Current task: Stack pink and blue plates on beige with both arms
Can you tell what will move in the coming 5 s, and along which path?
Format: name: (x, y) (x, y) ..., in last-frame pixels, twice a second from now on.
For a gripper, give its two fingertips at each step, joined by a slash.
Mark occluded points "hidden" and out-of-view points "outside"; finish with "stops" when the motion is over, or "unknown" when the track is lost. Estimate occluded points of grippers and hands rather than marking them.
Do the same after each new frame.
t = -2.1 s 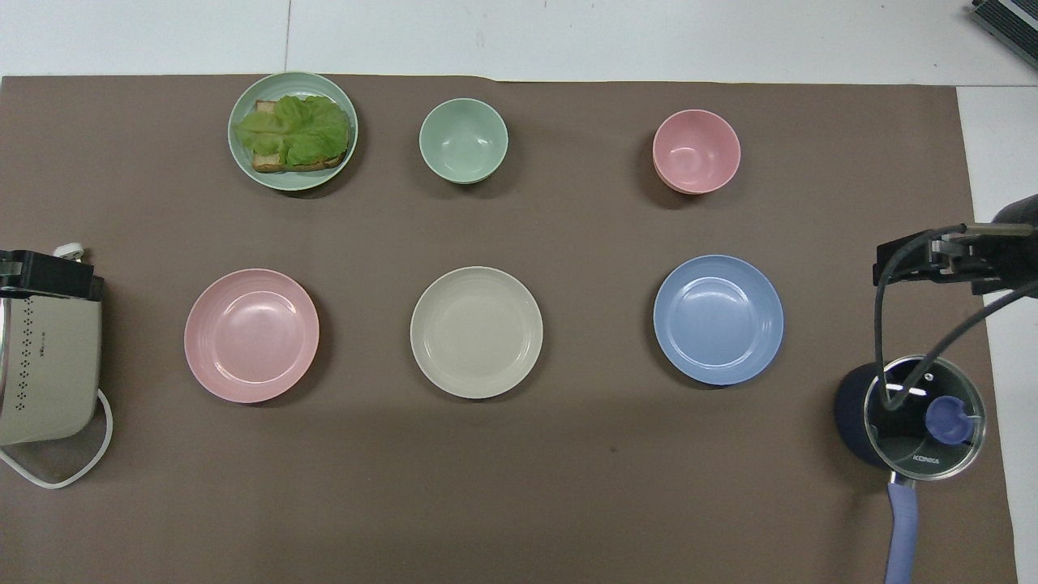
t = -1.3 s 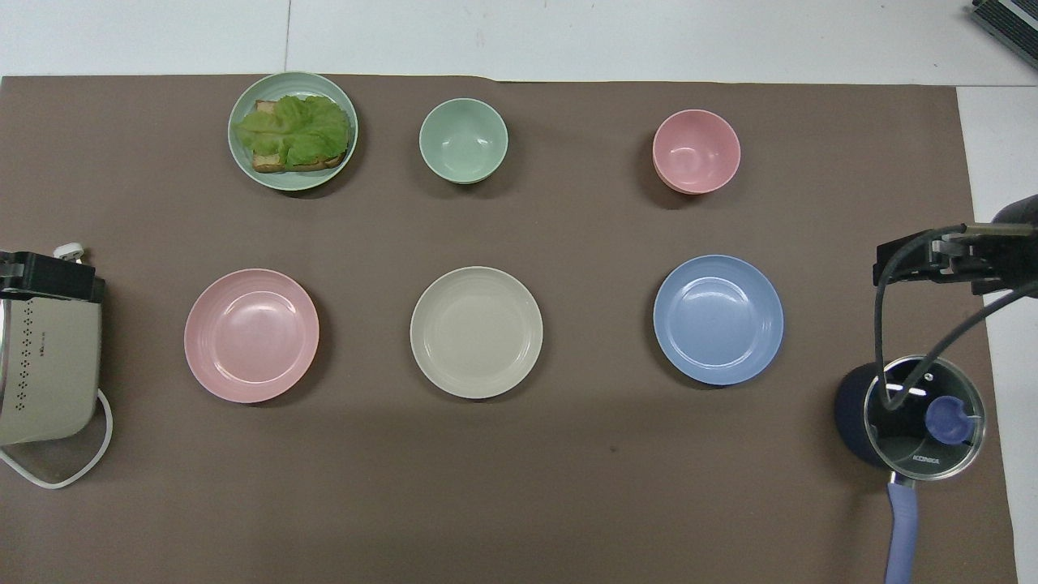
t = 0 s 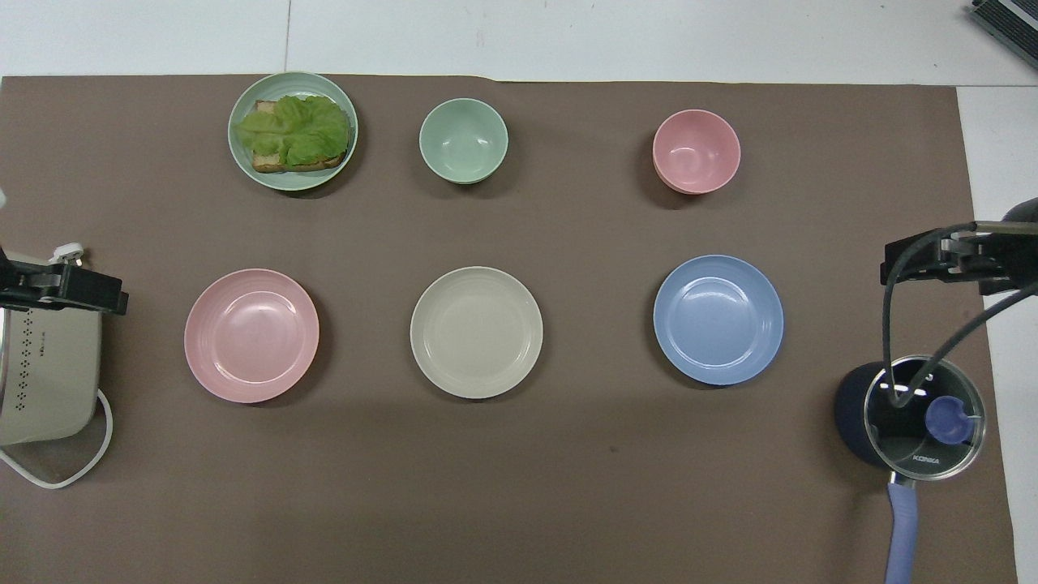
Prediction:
pink plate: (251, 334) (251, 334) (251, 334) (249, 332) (239, 321) (228, 295) (277, 291) (400, 302) (482, 337) (472, 337) (472, 337)
robot's left gripper: (148, 305)/(66, 306) (196, 317)/(131, 322) (212, 327)/(153, 334) (203, 330)/(177, 333) (161, 318)/(158, 318) (146, 298)/(143, 298) (264, 300)/(261, 300) (403, 321)/(400, 322) (420, 343)/(418, 343) (408, 339)/(405, 339) (410, 337)/(407, 338)

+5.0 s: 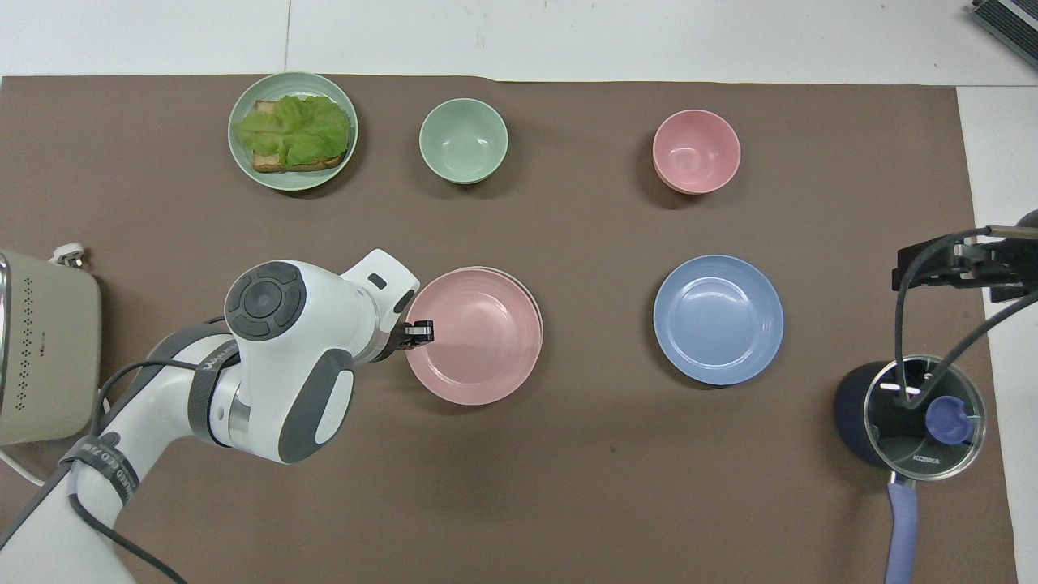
robot's left gripper: (410, 338)/(407, 338) (419, 335)/(399, 337) (403, 306)/(345, 316) (296, 275)/(231, 287) (190, 279)/(113, 279) (167, 273)/(82, 273) (115, 284)/(18, 283) (103, 295)/(2, 295) stops
robot's right gripper: (993, 291)/(899, 281) (993, 291)/(900, 280) (999, 291)/(906, 280) (1001, 290)/(910, 282) (937, 291)/(858, 286) (871, 301)/(805, 298) (829, 296)/(775, 295) (798, 308)/(767, 306) (776, 308)/(775, 308) (781, 308)/(769, 307) (771, 310)/(767, 310)

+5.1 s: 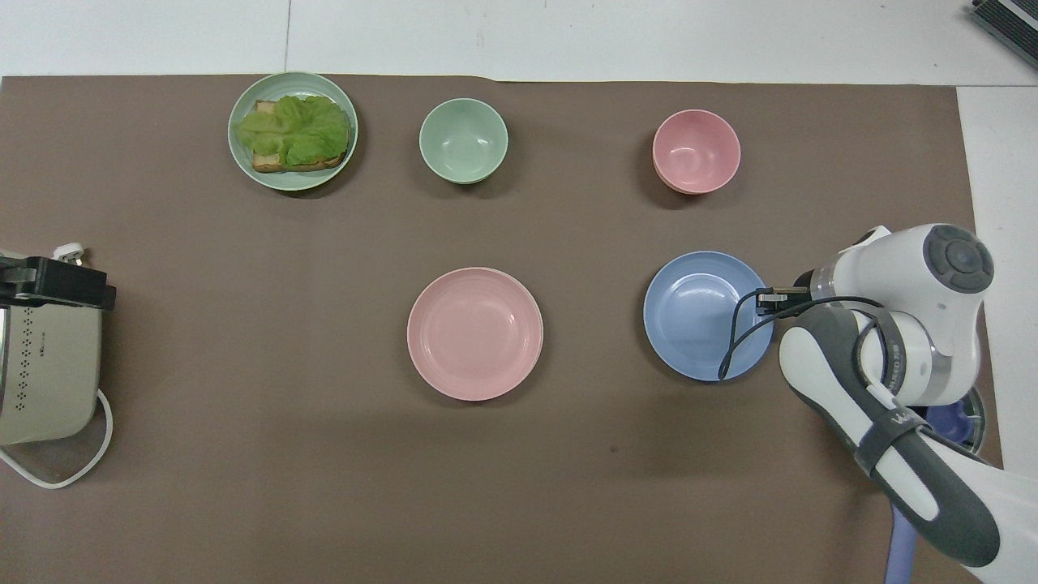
blue plate: (709, 316) (661, 300) (577, 305) (498, 320) (475, 332) stops
robot's right gripper: (767, 308)/(765, 308) (737, 302)/(734, 302) (636, 311)/(633, 311) (554, 340)/(551, 339) (546, 350)/(540, 348) (576, 332)/(529, 320) (735, 295)/(669, 279) (898, 290)/(813, 271) (926, 286)/(838, 271) (935, 278)/(846, 266) (933, 279)/(843, 269)

